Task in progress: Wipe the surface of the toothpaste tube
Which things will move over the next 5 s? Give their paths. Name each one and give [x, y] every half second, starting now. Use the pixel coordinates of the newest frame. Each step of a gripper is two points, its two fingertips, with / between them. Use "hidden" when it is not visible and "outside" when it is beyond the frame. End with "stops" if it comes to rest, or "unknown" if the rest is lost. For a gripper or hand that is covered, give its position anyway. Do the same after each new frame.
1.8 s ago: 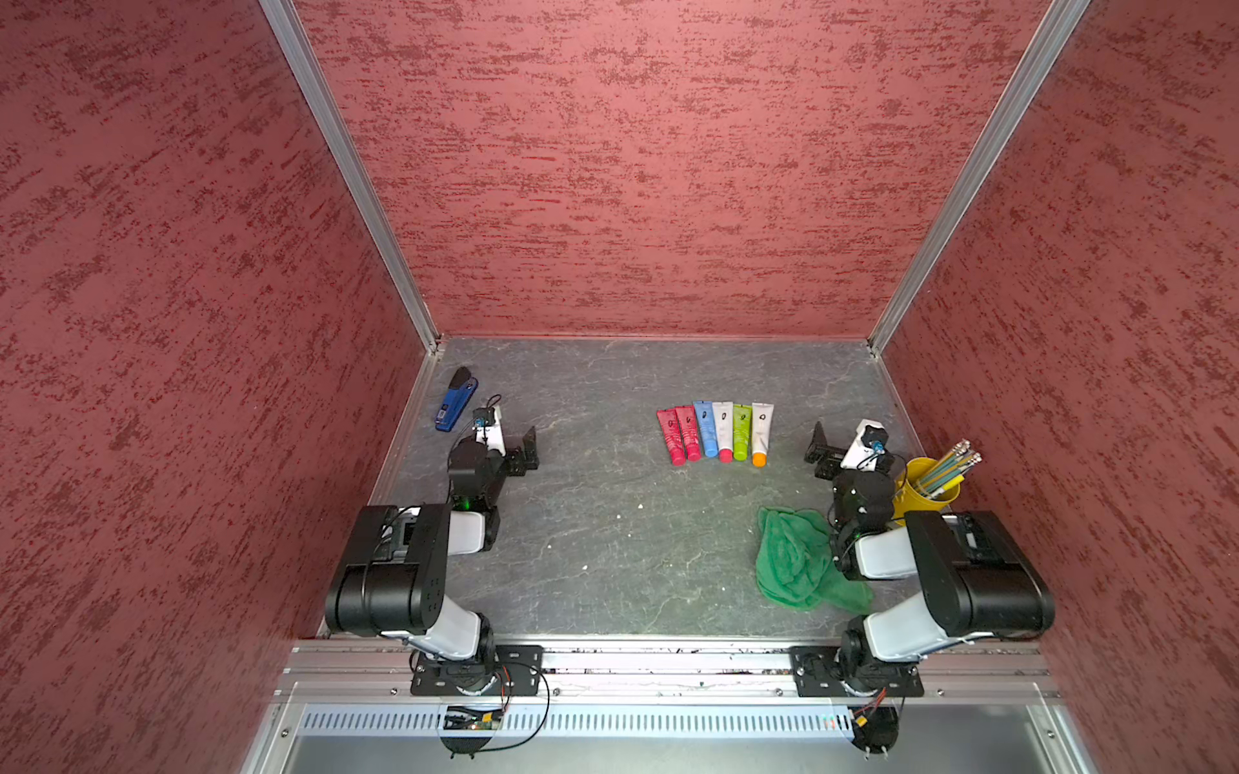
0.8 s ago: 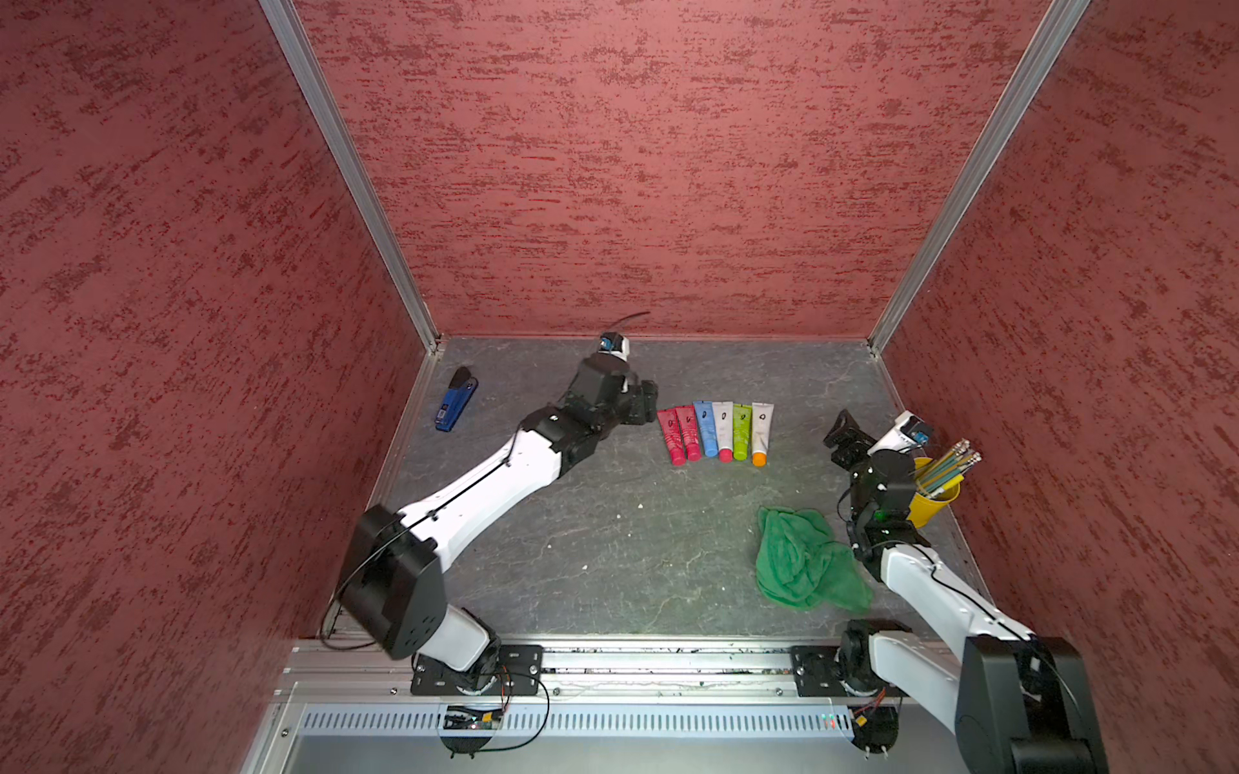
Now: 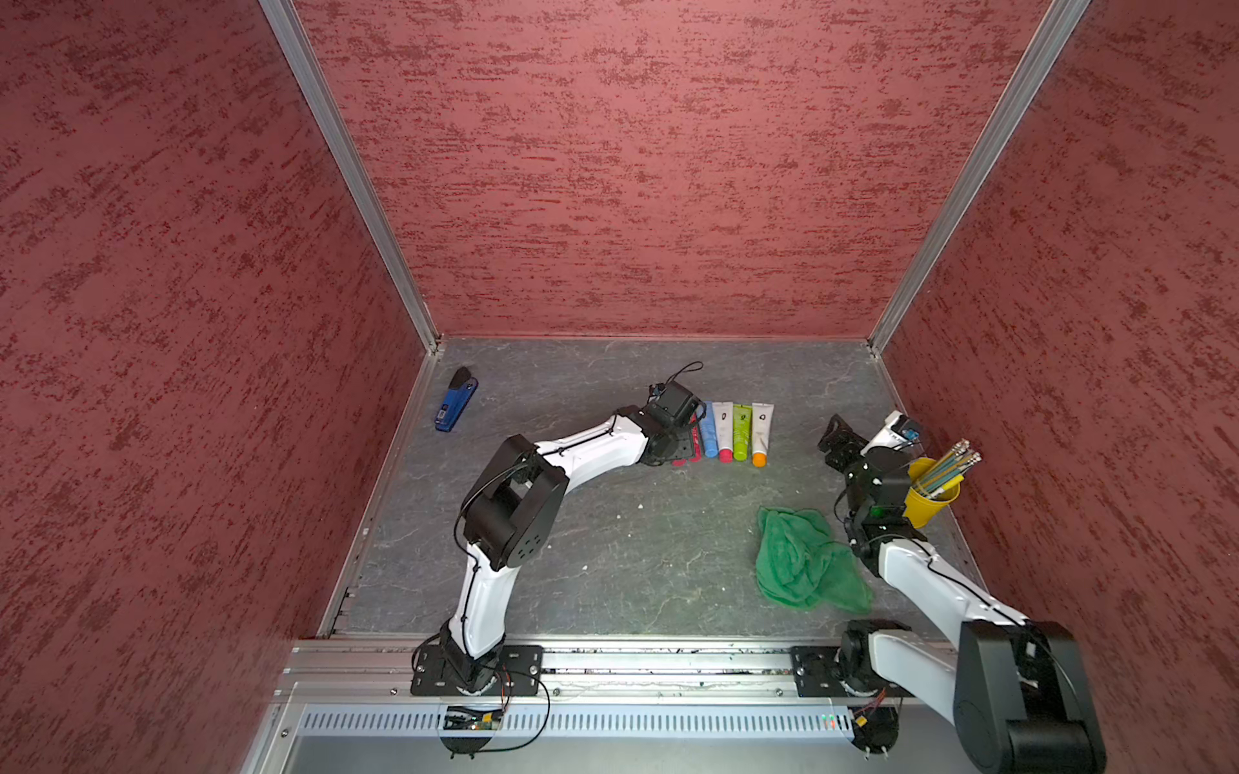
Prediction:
red toothpaste tube: [672, 435] hidden hidden hidden [654, 519] [654, 519] [653, 520] [650, 522] stops
green cloth: [807, 561] [807, 561] [807, 561] [807, 561] [807, 561] [807, 564] [784, 561] [748, 550] [714, 537] stops
robot's left gripper: [660, 448]/[686, 444] [661, 452]/[681, 449] [664, 453]/[675, 452] [642, 499]/[654, 499] [639, 534]/[651, 537] [631, 537]/[655, 544] [617, 546]/[641, 554] [619, 548]/[639, 557] [627, 546]/[644, 553] [634, 540]/[650, 548] [626, 545]/[637, 551]
robot's right gripper: [838, 418]/[873, 440] [837, 418]/[873, 439] [822, 410]/[855, 426] [777, 447]/[806, 457] [742, 498]/[772, 501] [748, 538]/[781, 541] [745, 521]/[747, 521] [681, 475]/[683, 475] [669, 499]/[694, 497] [677, 500]/[685, 499] [660, 494]/[679, 491]

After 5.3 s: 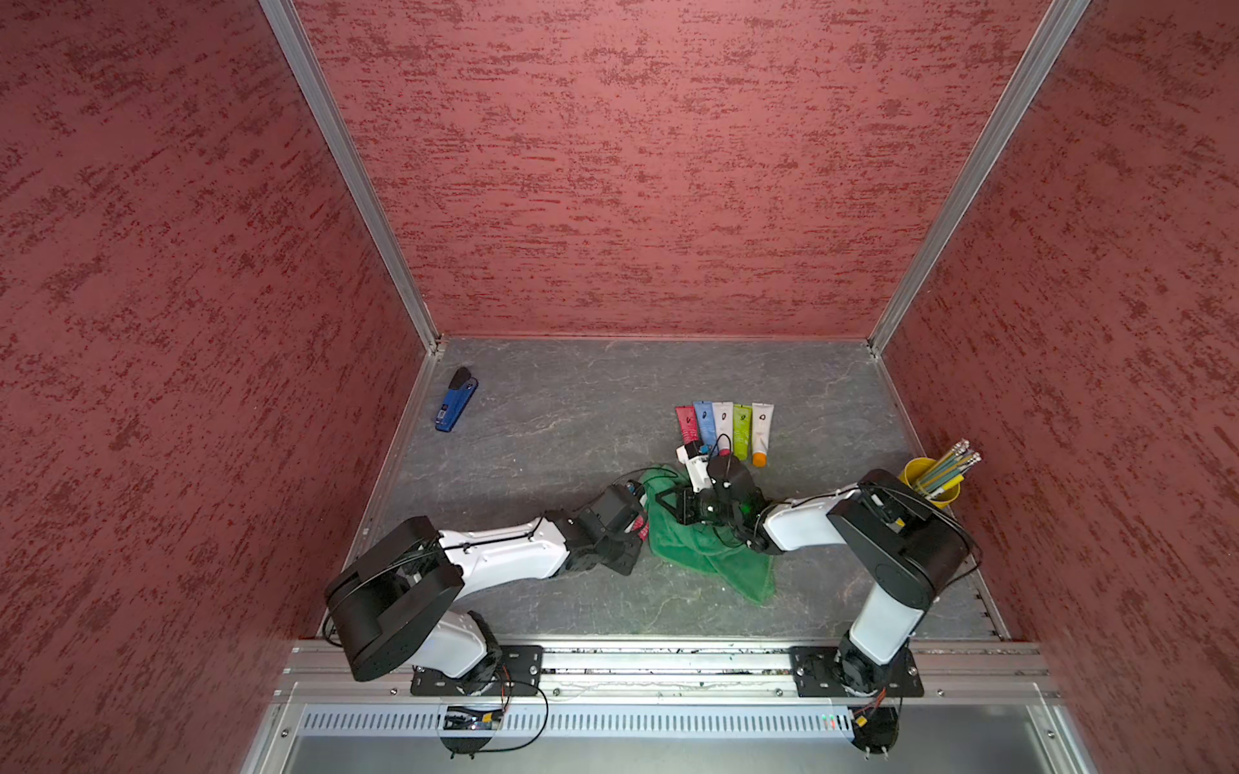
robot's right gripper: [658, 497]/[663, 496] [648, 512]/[650, 511] [663, 493]/[665, 493] [643, 508]/[645, 507] [655, 487]/[657, 487] [636, 514]/[638, 513] [673, 485]/[675, 485] [650, 503]/[652, 502] [640, 520]/[641, 520] [659, 491]/[661, 491] [671, 486]/[673, 486]

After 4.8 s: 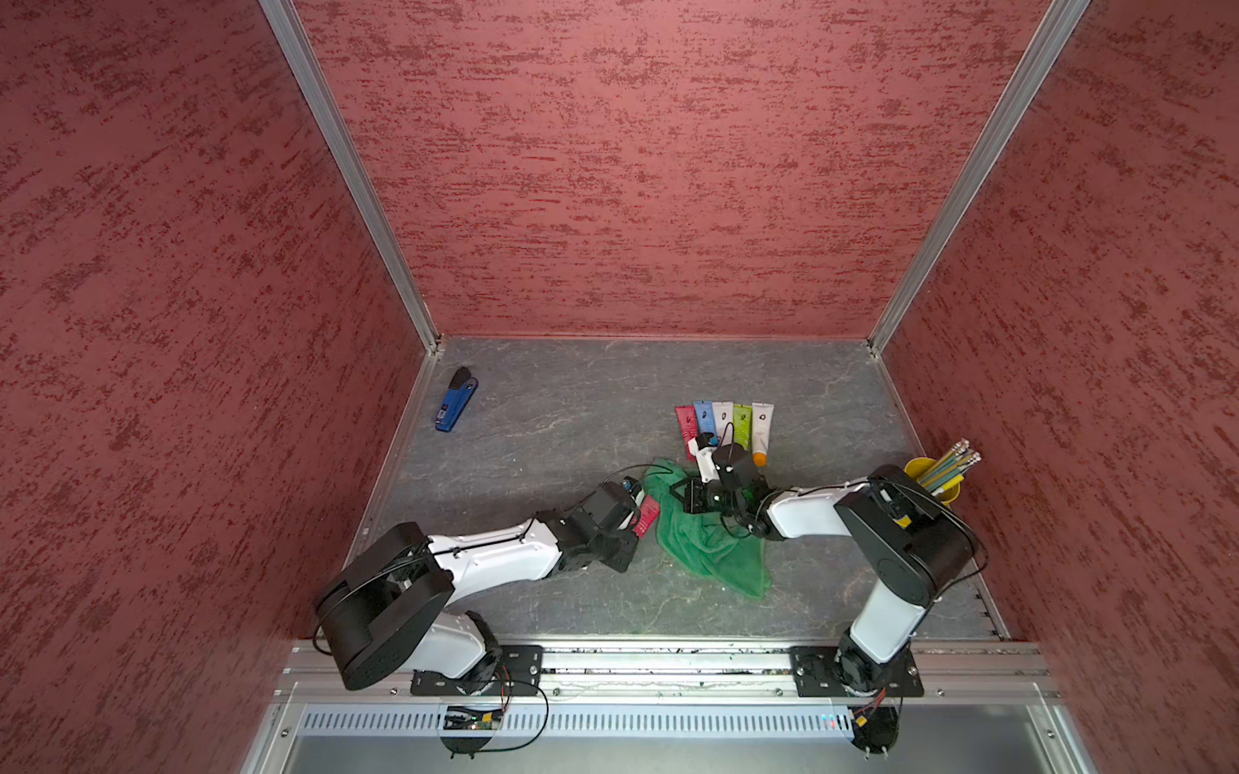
robot's left gripper: [624, 540]/[635, 546] [622, 543]/[633, 548] [620, 543]/[631, 549] [621, 540]/[632, 545] [618, 544]/[629, 549] [621, 541]/[632, 546] [625, 538]/[653, 549] [618, 519]/[629, 517] [628, 535]/[637, 533] [638, 537]/[646, 538] [644, 535]/[654, 536]
robot's right gripper: [675, 486]/[678, 486] [658, 495]/[660, 495] [641, 515]/[642, 514] [664, 489]/[666, 489] [638, 516]/[640, 515] [691, 490]/[693, 490] [715, 511]/[718, 511] stops

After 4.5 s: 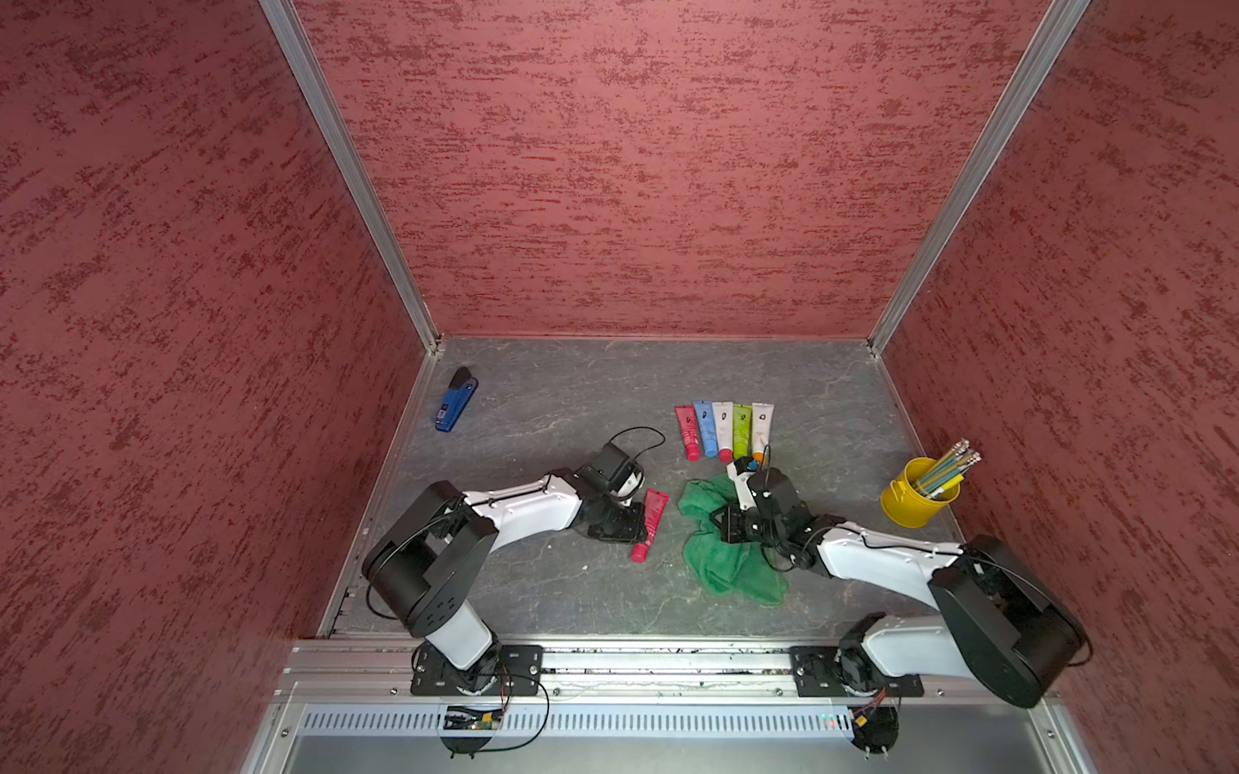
red toothpaste tube: [648, 524] [651, 524] [628, 516] [590, 503] [589, 503] hidden hidden [652, 524] [659, 537] stops
robot's left gripper: [638, 537]/[646, 538] [644, 535]/[654, 536] [631, 528]/[636, 529] [571, 504]/[575, 506] [582, 504]/[595, 513] [565, 502]/[598, 504] [584, 525]/[600, 525] [619, 541]/[630, 545] [637, 555]/[656, 567] stops
robot's right gripper: [713, 516]/[715, 516] [710, 519]/[712, 518] [710, 519]/[712, 518] [712, 521]/[715, 521] [713, 521]/[715, 521] [713, 521]/[716, 521] [713, 522]/[716, 521] [705, 486]/[708, 486] [687, 494]/[689, 493] [678, 503]/[680, 502] [660, 533]/[662, 532]

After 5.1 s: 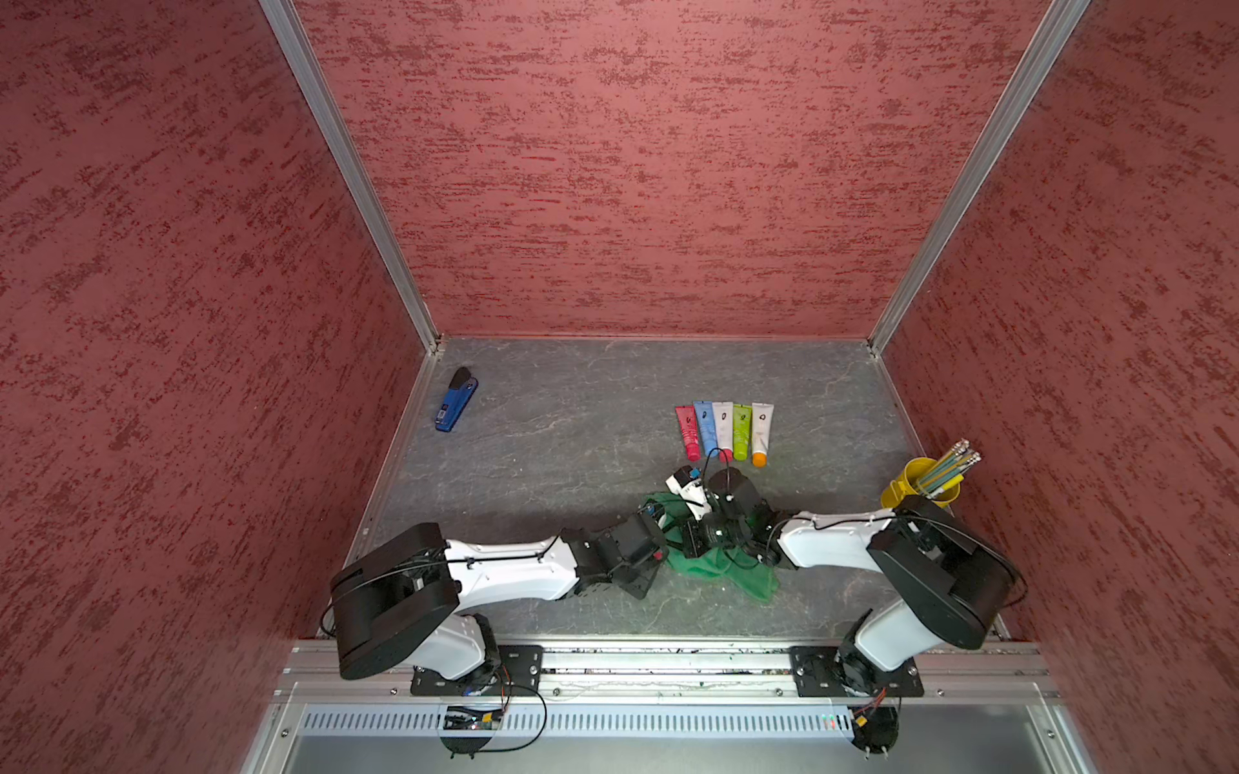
robot's right gripper: [658, 538]/[659, 537] [674, 510]/[676, 509] [693, 498]/[696, 498] [658, 522]/[660, 521] [668, 510]/[670, 509] [689, 501]/[691, 501] [653, 535]/[655, 534] [670, 519]/[672, 518] [686, 509]/[688, 508] [663, 528]/[665, 527] [674, 512]/[677, 511]

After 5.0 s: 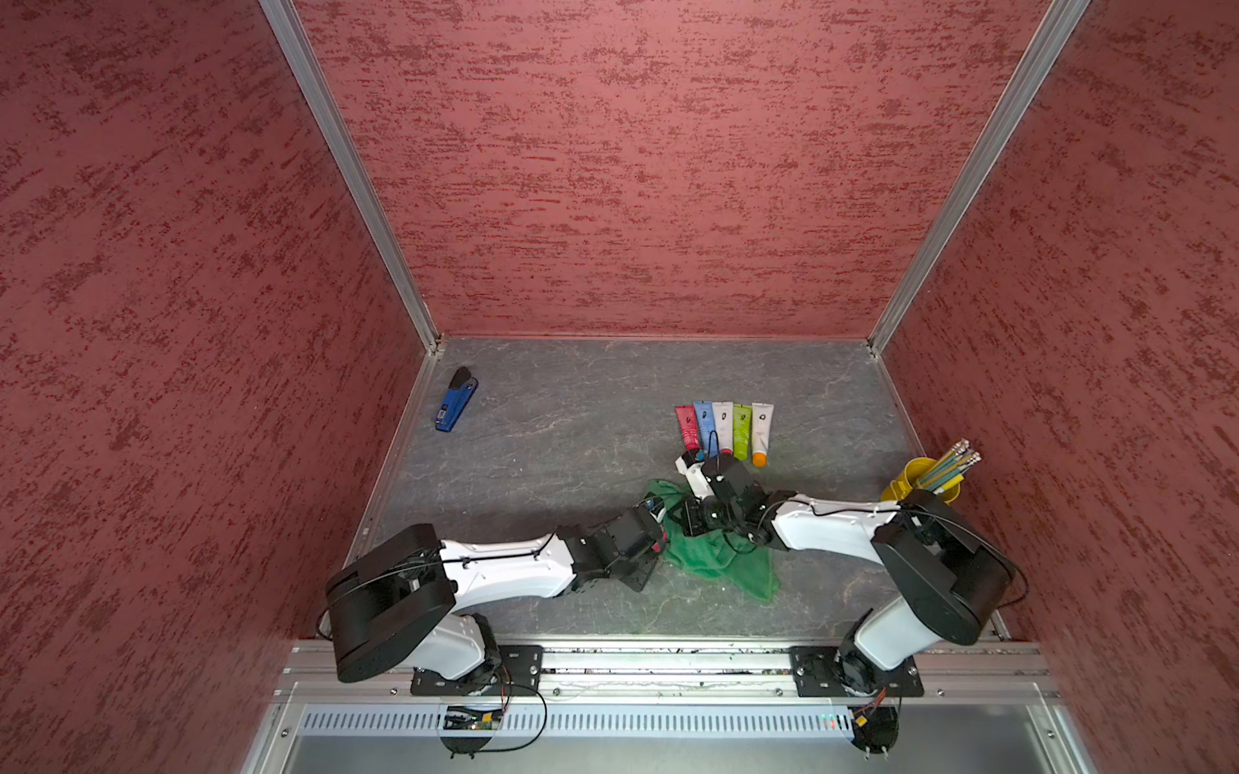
red toothpaste tube: [658, 538] [659, 536] [656, 538] hidden hidden hidden [532, 428] [527, 428] hidden hidden hidden
green cloth: [714, 542] [719, 538] [714, 546] [714, 549] [724, 549] [734, 548] stops
robot's left gripper: [639, 551]/[650, 558] [642, 548]/[652, 555] [636, 554]/[647, 561] [639, 549]/[649, 555] [604, 523]/[616, 526] [553, 460]/[565, 459] [527, 442]/[538, 441] [516, 443]/[527, 443] [511, 450]/[533, 451] [583, 435]/[611, 436] [670, 445]/[696, 444]
robot's right gripper: [674, 511]/[677, 511] [687, 507]/[689, 507] [660, 537]/[661, 536] [676, 521]/[679, 521] [722, 514]/[725, 514] stops

